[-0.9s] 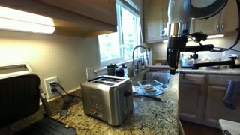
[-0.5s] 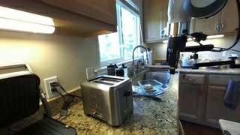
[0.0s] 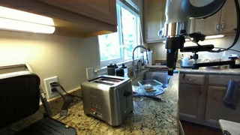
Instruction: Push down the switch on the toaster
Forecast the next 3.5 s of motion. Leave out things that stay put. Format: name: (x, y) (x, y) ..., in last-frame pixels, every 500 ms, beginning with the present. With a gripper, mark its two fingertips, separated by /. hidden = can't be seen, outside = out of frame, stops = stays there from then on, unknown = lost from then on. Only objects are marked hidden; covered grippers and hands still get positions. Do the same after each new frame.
black toaster lever: (127, 94) (127, 94) (127, 94) (127, 94) (128, 95) (128, 100) (128, 104) (128, 104)
gripper: (173, 69)/(170, 75) (159, 72)/(153, 78) (142, 82)/(138, 85) (133, 88)/(132, 89) (129, 94)/(129, 95) (129, 100)/(129, 101) (129, 104)/(129, 104) (132, 96)/(132, 97)

